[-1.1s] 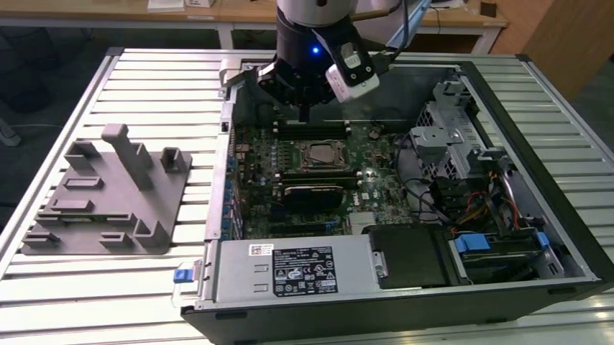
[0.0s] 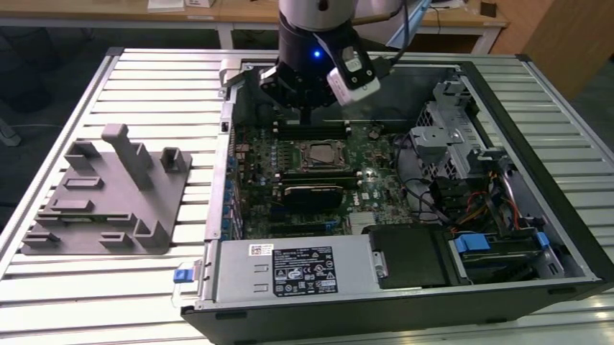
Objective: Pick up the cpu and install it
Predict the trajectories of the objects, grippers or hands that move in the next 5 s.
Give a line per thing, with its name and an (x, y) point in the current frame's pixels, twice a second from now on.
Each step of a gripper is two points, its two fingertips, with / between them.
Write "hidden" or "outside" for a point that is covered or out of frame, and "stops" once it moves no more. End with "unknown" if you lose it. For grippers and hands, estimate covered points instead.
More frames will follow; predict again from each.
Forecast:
gripper: (304, 121)/(304, 121) (305, 122)/(305, 122) (306, 123)/(306, 123) (308, 124)/(307, 124) (309, 125)/(309, 125) (310, 127)/(309, 127) (310, 129)/(310, 129) (310, 131)/(310, 131) (310, 133)/(310, 134) (310, 137)/(310, 137) (310, 140)/(309, 140)

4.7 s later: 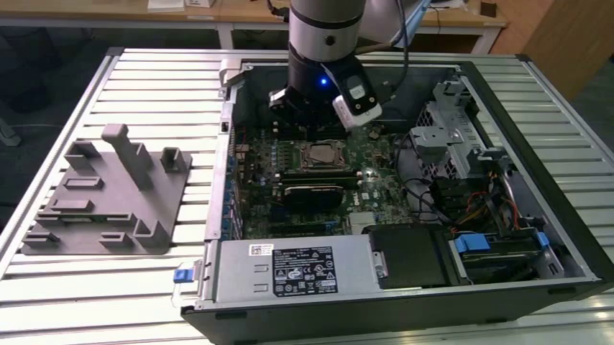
gripper: (310, 138)/(309, 138) (310, 142)/(309, 142) (311, 144)/(311, 144) (313, 146)/(312, 146) (313, 149)/(313, 149) (313, 152)/(313, 152) (313, 154)/(313, 154) (313, 155)/(313, 155) (313, 156)/(313, 156) stops

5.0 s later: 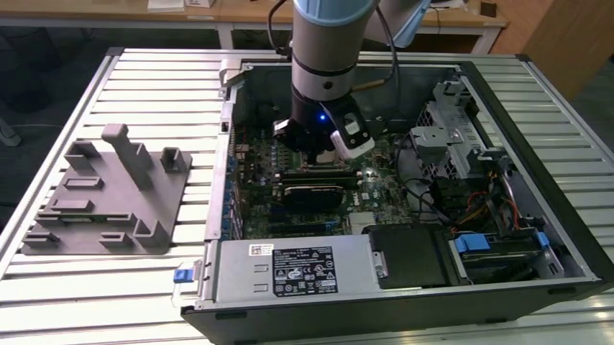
gripper: (310, 160)/(310, 160) (310, 163)/(309, 163) (308, 165)/(308, 165) (307, 167)/(307, 167) (306, 166)/(305, 166) (305, 165)/(305, 165) (305, 166)/(305, 167) (304, 168)/(304, 168) stops

